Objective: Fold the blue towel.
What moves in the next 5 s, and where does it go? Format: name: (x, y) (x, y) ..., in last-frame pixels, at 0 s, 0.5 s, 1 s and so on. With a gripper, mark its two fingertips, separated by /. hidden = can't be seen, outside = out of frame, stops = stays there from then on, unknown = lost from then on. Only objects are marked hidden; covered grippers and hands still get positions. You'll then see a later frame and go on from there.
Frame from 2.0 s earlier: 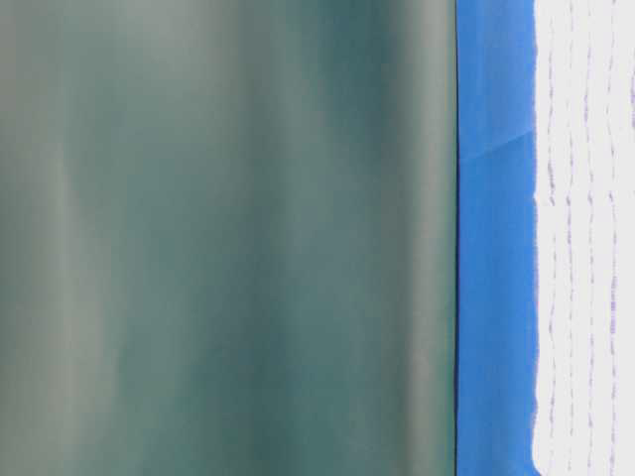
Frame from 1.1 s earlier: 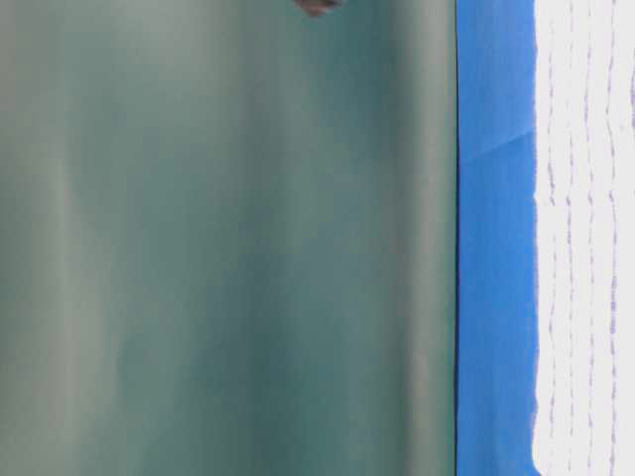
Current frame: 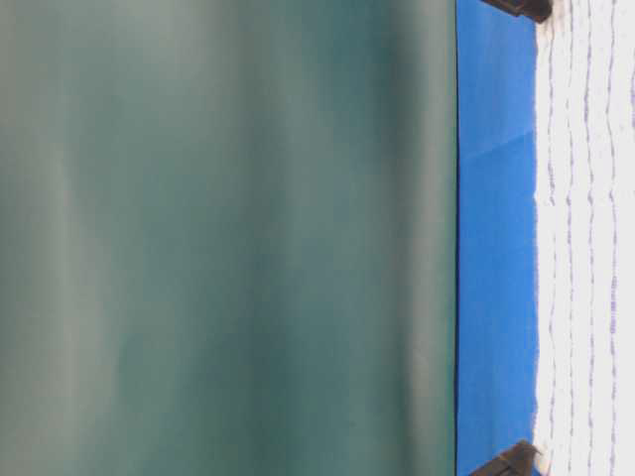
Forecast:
white towel with blue stripes: (587, 238) (585, 237) (578, 234) (580, 233) (596, 236) (612, 239) (628, 247) (631, 238) (631, 236) (630, 232) (624, 228)
left gripper: (541, 452)/(530, 444) (543, 459)/(539, 454) (520, 459)/(515, 454) (506, 458)/(501, 453) outside outside outside outside outside outside (613, 474)/(607, 474)
right gripper: (541, 22)/(549, 14) (535, 20)/(543, 13) (504, 22)/(512, 15) (485, 23)/(493, 16) outside outside outside outside outside outside outside

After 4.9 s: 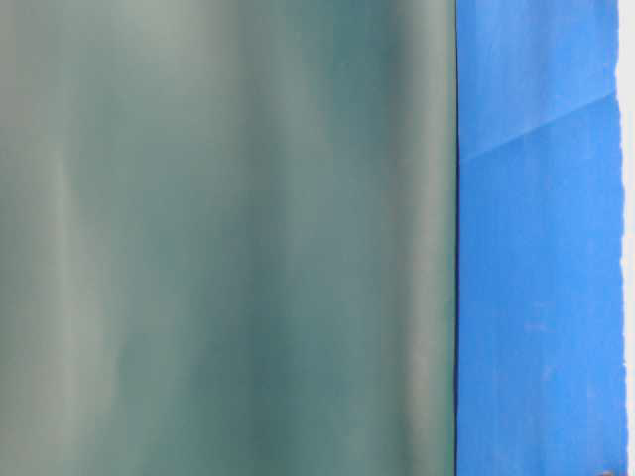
white towel with blue stripes: (629, 228) (604, 227) (578, 226) (559, 235) (544, 250) (521, 292) (539, 248) (536, 111) (526, 75) (569, 176) (571, 210)
left gripper: (613, 474)/(607, 474) outside outside outside (438, 468)/(430, 460) (427, 375)/(418, 363) (444, 237)/(434, 225) (453, 46)/(443, 35) (444, 1)/(435, 1) (541, 159)/(530, 148) (601, 243)/(592, 232)
right gripper: outside outside outside outside (384, 79)/(392, 72) (369, 171)/(376, 164) (353, 208)/(360, 202) (375, 194)/(382, 188) (377, 174)/(384, 168) (394, 229)/(401, 223) (433, 264)/(441, 257)

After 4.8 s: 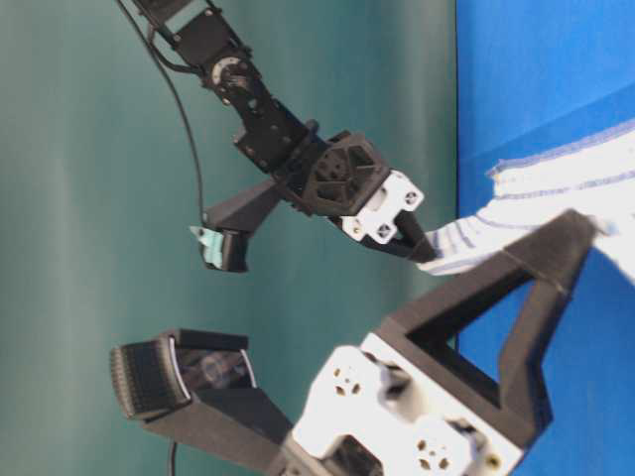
white towel with blue stripes: (570, 203) (572, 225) (573, 241) (573, 241) (573, 241) (573, 241) (573, 241) (573, 241) (570, 241) stops
left gripper: (594, 228)/(582, 216) (618, 279)/(613, 268) (603, 334)/(601, 323) (496, 393)/(486, 381) (469, 390)/(460, 380) (480, 362)/(472, 353) (491, 334)/(484, 325) (501, 307)/(495, 299) (504, 297)/(499, 291) (506, 301)/(501, 295) (511, 311)/(506, 304)
right gripper: (427, 263)/(434, 256) (449, 266)/(457, 259) (451, 248)/(460, 241) (406, 173)/(414, 167) (419, 108)/(428, 98) (449, 136)/(458, 127) (480, 164)/(488, 156) (507, 189)/(514, 181) (503, 186)/(510, 179) (503, 186)/(510, 179) (504, 179)/(513, 170)

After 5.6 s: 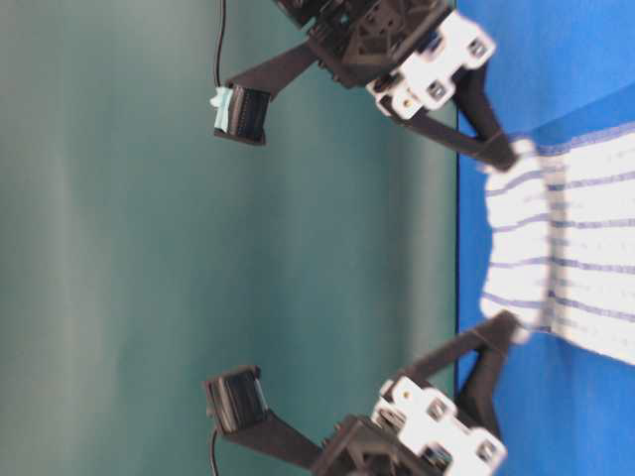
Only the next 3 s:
white towel with blue stripes: (566, 241) (601, 230) (607, 241) stops
left gripper: (518, 323)/(512, 315) (633, 362)/(624, 352) (633, 383)/(633, 373) (633, 403)/(633, 392) (633, 397)/(633, 379) (577, 463)/(549, 425) outside
right gripper: (506, 170)/(516, 160) (604, 147)/(619, 132) (633, 137)/(633, 121) (633, 127)/(633, 111) (633, 125)/(633, 97) (494, 95)/(523, 53) outside

